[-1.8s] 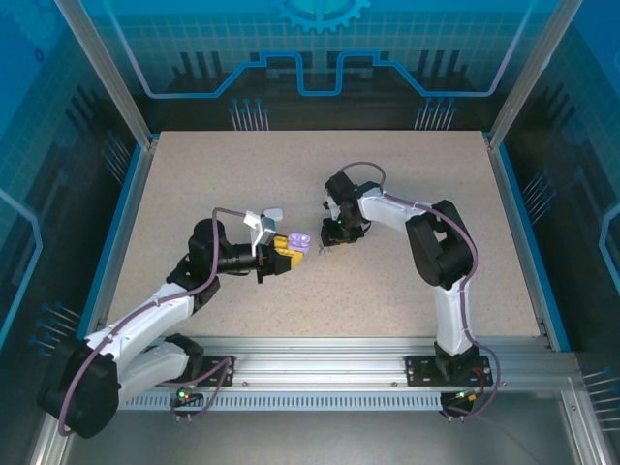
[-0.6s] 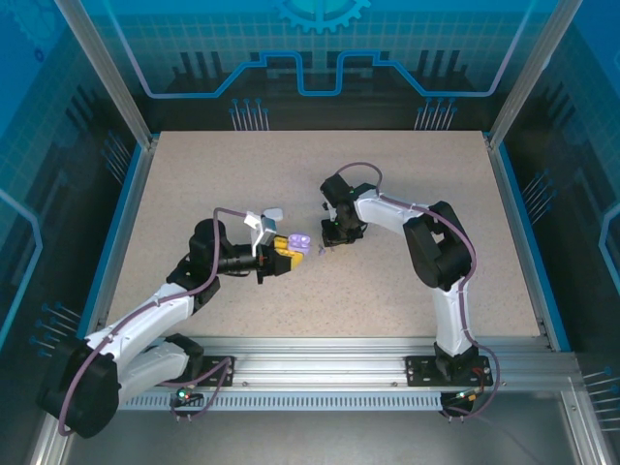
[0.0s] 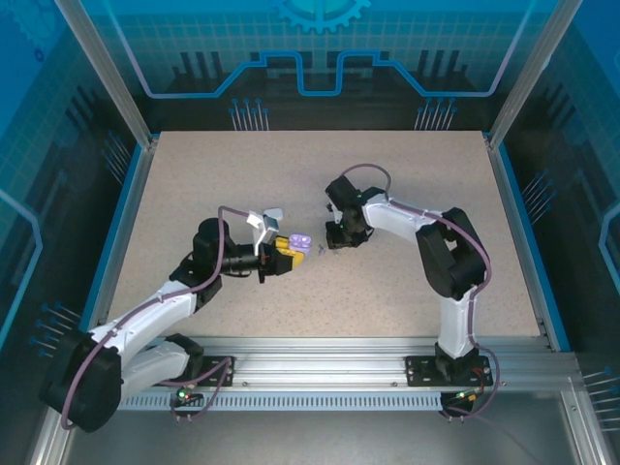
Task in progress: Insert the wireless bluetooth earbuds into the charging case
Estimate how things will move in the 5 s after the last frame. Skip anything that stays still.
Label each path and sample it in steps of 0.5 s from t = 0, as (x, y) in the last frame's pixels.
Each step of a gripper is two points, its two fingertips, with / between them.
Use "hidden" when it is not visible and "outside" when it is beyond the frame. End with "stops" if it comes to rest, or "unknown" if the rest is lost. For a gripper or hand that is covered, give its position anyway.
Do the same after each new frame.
purple charging case: (299, 243) (302, 235) (306, 227) (310, 214) (312, 208) (312, 206) stops
robot's left gripper: (300, 250)/(302, 255) (302, 242)/(304, 245) (306, 234)/(309, 236) (314, 221)/(316, 224) (317, 216)/(319, 219) (319, 216)/(321, 220) (318, 213)/(320, 217) stops
robot's right gripper: (334, 246)/(340, 245) (334, 227)/(339, 226) (331, 199)/(337, 198) (320, 195)/(326, 193) (313, 197)/(319, 194) (313, 197)/(318, 193) (313, 197)/(318, 194) (314, 196)/(320, 193) (313, 199)/(319, 196) (310, 204)/(321, 197) (303, 204)/(315, 196)

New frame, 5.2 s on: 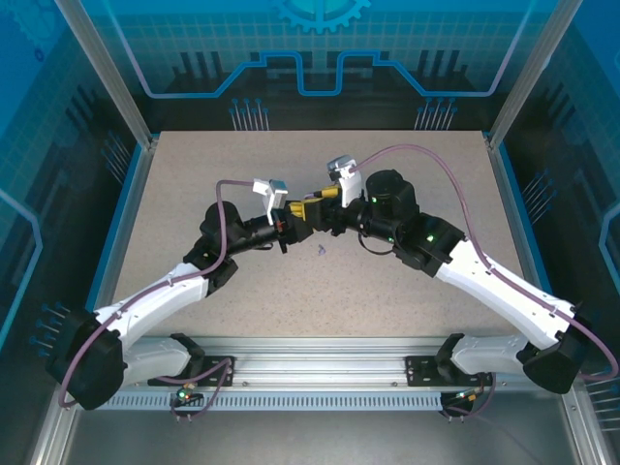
purple charging case: (313, 202) (313, 204) (312, 204) (311, 205) (312, 210) (315, 218) (313, 214) (295, 218) (287, 222) stops
purple earbud: hidden hidden hidden (316, 204) (317, 209) hidden (318, 213) (300, 217) (292, 221) stops
robot's left gripper: (319, 210)/(321, 215) (318, 211)/(321, 216) (317, 212)/(320, 217) (315, 212)/(318, 217) (317, 218)/(320, 223) (320, 225)/(322, 231) (315, 220)/(318, 225) (293, 224)/(296, 229) (290, 229)/(293, 233) stops
robot's right gripper: (303, 205)/(315, 197) (305, 207)/(320, 198) (315, 204)/(330, 196) (326, 206)/(333, 203) (321, 208)/(328, 204) (316, 213)/(326, 206) (332, 207)/(350, 198) (345, 223)/(362, 219) (315, 244)/(330, 239) (310, 248)/(323, 243) (315, 252)/(328, 247)

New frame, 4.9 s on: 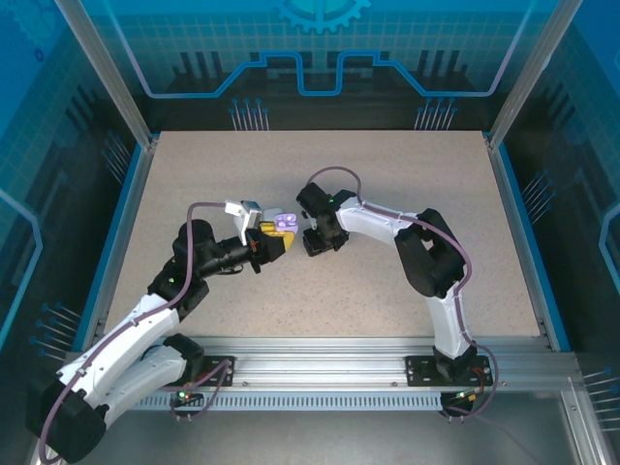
robot's right gripper: (314, 251)/(327, 246) (318, 255)/(331, 249) (327, 253)/(339, 247) (343, 251)/(356, 245) (326, 246)/(341, 239) (321, 250)/(335, 243) (323, 250)/(334, 244) (326, 248)/(333, 245) (335, 244)/(339, 243) (342, 228)/(345, 228) (333, 203)/(336, 204)

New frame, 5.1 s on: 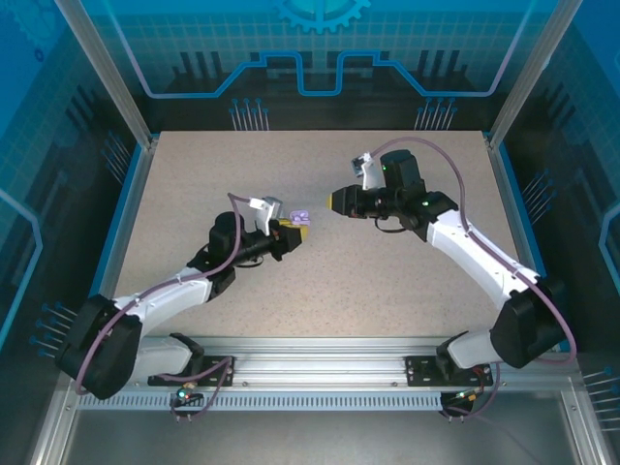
purple charging case: (299, 219) (312, 215) (310, 213) (310, 213) (311, 215) (312, 217) (315, 217) (321, 216) (327, 214) hidden hidden
purple earbud: (304, 217) (317, 215) (316, 214) hidden hidden hidden (319, 216) hidden hidden hidden hidden
robot's left gripper: (302, 226)/(305, 228) (315, 221)/(318, 225) (314, 218)/(317, 223) (313, 217)/(317, 221) (313, 215)/(316, 219) (312, 215)/(316, 220) (319, 229)/(321, 235) (328, 230)/(329, 236) (332, 222)/(334, 225) (325, 238)/(330, 238) (320, 251)/(326, 250)
robot's right gripper: (329, 203)/(332, 203) (314, 205)/(318, 205) (313, 205)/(317, 205) (312, 205)/(316, 205) (310, 206)/(319, 205) (316, 206)/(333, 203) (339, 205)/(357, 205) (326, 212)/(339, 208) (344, 208)/(362, 206) (360, 219)/(380, 218) (361, 220)/(381, 219)

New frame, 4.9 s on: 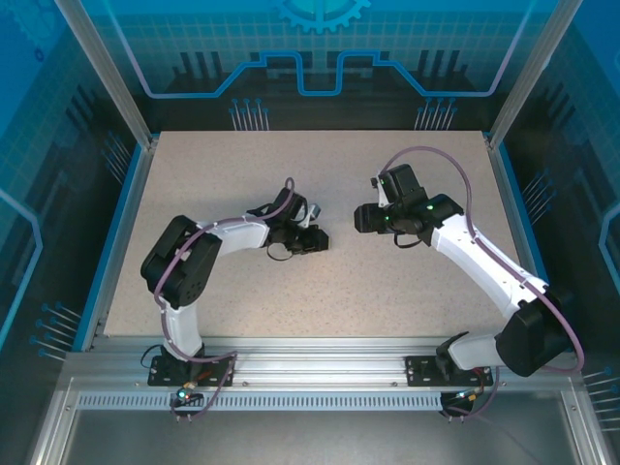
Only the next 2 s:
robot's left gripper: (322, 249)/(327, 248) (306, 251)/(326, 248) (246, 219)/(274, 218) (211, 222)/(243, 225) (210, 221)/(241, 224)
robot's right gripper: (361, 220)/(380, 219) (365, 220)/(385, 219) (405, 221)/(429, 220) (412, 227)/(436, 227) (404, 221)/(428, 218)

